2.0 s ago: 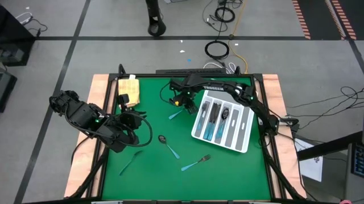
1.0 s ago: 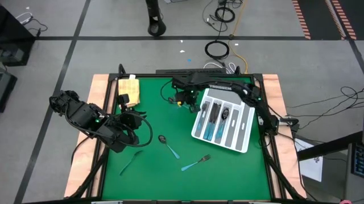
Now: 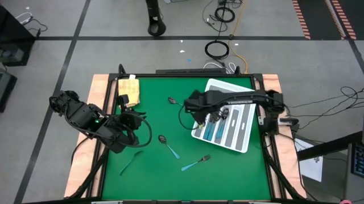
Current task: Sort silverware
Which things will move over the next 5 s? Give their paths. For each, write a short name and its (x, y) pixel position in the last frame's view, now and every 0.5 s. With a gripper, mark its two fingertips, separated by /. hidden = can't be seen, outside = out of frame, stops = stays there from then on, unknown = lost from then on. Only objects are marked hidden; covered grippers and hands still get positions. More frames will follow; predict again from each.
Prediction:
robot's left gripper: (145, 113)/(146, 116) (145, 113)/(146, 116) (145, 113)/(146, 115) (145, 113)/(146, 115) (145, 113)/(146, 115) (145, 110)/(146, 113) (145, 114)/(146, 117) (143, 120)/(144, 123) stops
robot's right gripper: (205, 104)/(205, 104) (208, 113)/(208, 113) (207, 115)/(207, 115) (208, 115)/(206, 113) (205, 110)/(201, 106) (179, 99)/(182, 94) (194, 158)/(192, 152) (201, 165)/(199, 159) (197, 165)/(196, 159) (201, 162)/(201, 161) (199, 163)/(199, 163)

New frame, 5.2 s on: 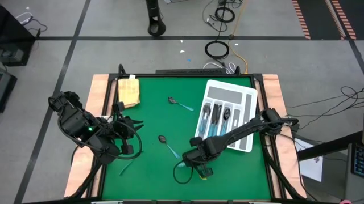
blue-handled fork: (193, 162) hidden hidden hidden hidden (205, 119) stops
blue-handled spoon: (169, 147) (169, 147) (169, 147) (169, 147) (169, 147) (169, 147) (169, 147) (169, 147) (170, 146) (176, 140) (198, 130)
robot's left gripper: (143, 122)/(143, 124) (143, 120)/(144, 123) (143, 118)/(144, 121) (143, 116)/(144, 118) (143, 116)/(144, 118) (143, 115)/(144, 118) (141, 121)/(142, 124) (138, 128)/(139, 131) stops
robot's right gripper: (197, 160)/(197, 160) (210, 122)/(210, 122) (212, 107)/(212, 107) (211, 113)/(211, 113) (211, 118)/(210, 117) (203, 113)/(200, 109) (170, 133)/(171, 129) (165, 144)/(168, 140) (168, 145)/(169, 143) (163, 143)/(163, 143) (208, 118)/(208, 118)

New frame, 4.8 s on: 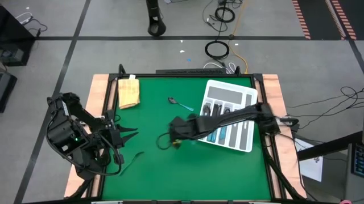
blue-handled spoon: (184, 134) (220, 123) (223, 120) (227, 117) (229, 116) (227, 120) (225, 124) stops
robot's left gripper: (138, 129)/(138, 132) (138, 128)/(139, 131) (138, 127)/(139, 130) (138, 127)/(139, 130) (138, 127)/(139, 130) (138, 127)/(139, 130) (135, 135)/(135, 138) stops
robot's right gripper: (177, 130)/(177, 130) (218, 116)/(218, 116) (235, 115)/(235, 115) (237, 111)/(237, 111) (232, 115)/(233, 113) (222, 117)/(225, 112) (169, 132)/(169, 125) (144, 149)/(143, 142) (141, 153)/(140, 147) (141, 156)/(140, 150) (143, 153)/(143, 153)

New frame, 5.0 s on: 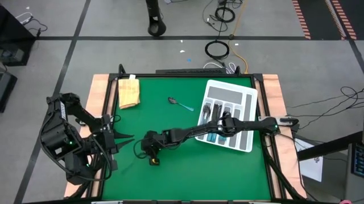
green fork: (137, 159) (157, 142) (177, 125) (198, 113) (206, 118) stops
robot's left gripper: (134, 136)/(135, 139) (134, 138)/(134, 140) (134, 137)/(134, 140) (134, 137)/(134, 140) (137, 129)/(138, 132) (139, 126)/(140, 129) stops
robot's right gripper: (143, 153)/(143, 153) (179, 134)/(179, 134) (192, 109)/(192, 109) (212, 102)/(212, 102) (218, 106)/(218, 106) (211, 104)/(211, 102) (182, 88)/(184, 83) (179, 103)/(182, 99) (183, 106)/(184, 104) (179, 106)/(179, 106) (183, 97)/(183, 97)

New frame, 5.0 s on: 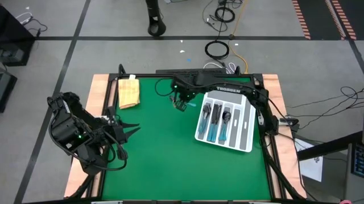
blue-handled spoon: (183, 101) (183, 101) (192, 101) (207, 101) (223, 100) (224, 110) (225, 119) (225, 124) stops
robot's left gripper: (140, 125)/(140, 127) (140, 125)/(140, 128) (140, 124)/(140, 126) (140, 124)/(140, 126) (140, 124)/(141, 127) (140, 124)/(141, 127) (140, 124)/(141, 127) (136, 118)/(137, 120) (119, 105)/(120, 108) (132, 122)/(133, 124) (136, 125)/(136, 127)
robot's right gripper: (183, 97)/(183, 97) (181, 104)/(184, 99) (184, 103)/(184, 103) (188, 94)/(188, 94) (224, 97)/(224, 97) (224, 119)/(224, 119) (222, 122)/(223, 122) (210, 121)/(213, 119) (241, 113)/(242, 109) (241, 139)/(238, 135) (228, 139)/(228, 138)

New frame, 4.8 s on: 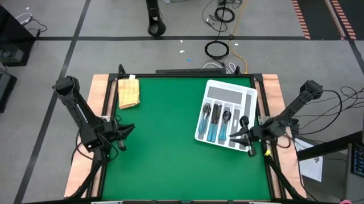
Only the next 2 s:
robot's left gripper: (135, 125)/(135, 127) (137, 128)/(138, 129) (137, 142)/(138, 143) stops
robot's right gripper: (231, 140)/(230, 137) (228, 139)/(228, 139) (231, 148)/(231, 148) stops

